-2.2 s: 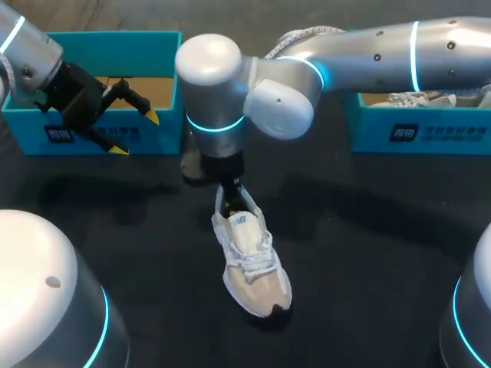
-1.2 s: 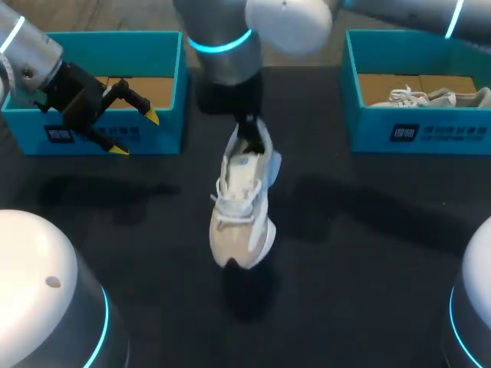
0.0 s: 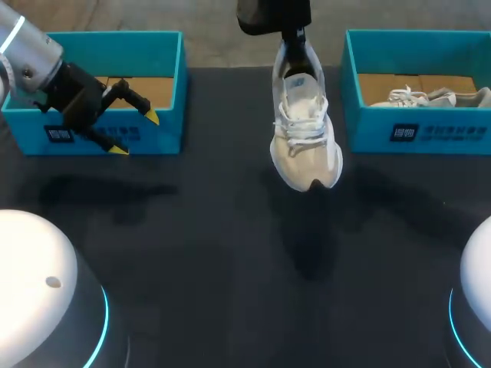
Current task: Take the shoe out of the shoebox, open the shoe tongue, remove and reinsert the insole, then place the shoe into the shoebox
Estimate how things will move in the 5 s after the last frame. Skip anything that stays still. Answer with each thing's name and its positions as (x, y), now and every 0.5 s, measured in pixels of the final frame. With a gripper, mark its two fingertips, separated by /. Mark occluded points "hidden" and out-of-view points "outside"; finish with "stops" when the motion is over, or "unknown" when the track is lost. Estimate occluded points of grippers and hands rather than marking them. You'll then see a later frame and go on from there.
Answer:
beige and white sneaker: (305, 117) (335, 87) (366, 62) (387, 44) (413, 31) (419, 26) (425, 21) (430, 16) (427, 17) (417, 23) (411, 14)
robot's right gripper: (298, 63)/(297, 56) (327, 34)/(326, 27) (359, 12)/(358, 5) (375, 2)/outside outside outside outside outside outside (466, 5)/(472, 1) (474, 13)/(482, 11)

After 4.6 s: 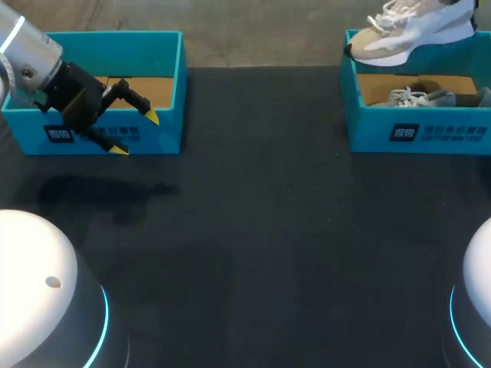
beige and white sneaker: (415, 25) (410, 11) (422, 17) (423, 44) (425, 48) (427, 51) (425, 49) (424, 49) (423, 52) (422, 58) (420, 64)
robot's right gripper: (469, 9)/(476, 6) (474, 15)/(482, 13) (487, 26)/outside (487, 47)/outside (489, 60)/outside (489, 55)/outside (488, 47)/outside (483, 49)/(489, 48) (481, 44)/(488, 43) (483, 48)/(489, 47) (478, 57)/(485, 56)

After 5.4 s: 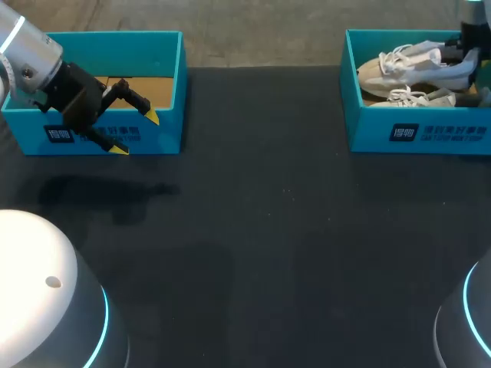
robot's right gripper: (473, 65)/(479, 64) (467, 74)/(473, 73) (464, 78)/(471, 78) (467, 74)/(473, 73) (465, 81)/(471, 80) (463, 84)/(469, 84) (454, 82)/(480, 81) (449, 76)/(484, 73) (449, 62)/(485, 58) (452, 44)/(489, 39) (444, 32)/(484, 28)

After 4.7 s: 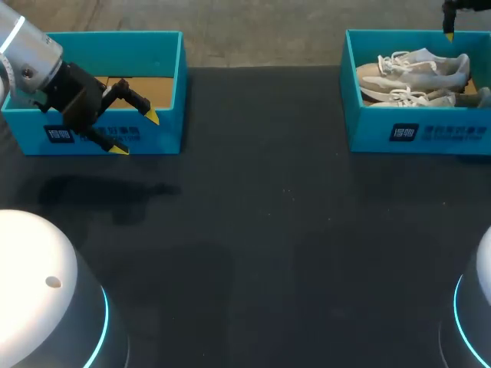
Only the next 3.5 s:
robot's left gripper: (156, 123)/(129, 149) (156, 123)/(129, 149) (156, 123)/(129, 149) (154, 125)/(127, 151) (136, 105)/(104, 134) (111, 99)/(83, 133) (97, 98)/(85, 131) (98, 106)/(106, 133)
robot's right gripper: (454, 38)/outside (439, 32)/(480, 29) (418, 52)/(460, 51) (409, 71)/(453, 71) (408, 78)/(452, 78) stops

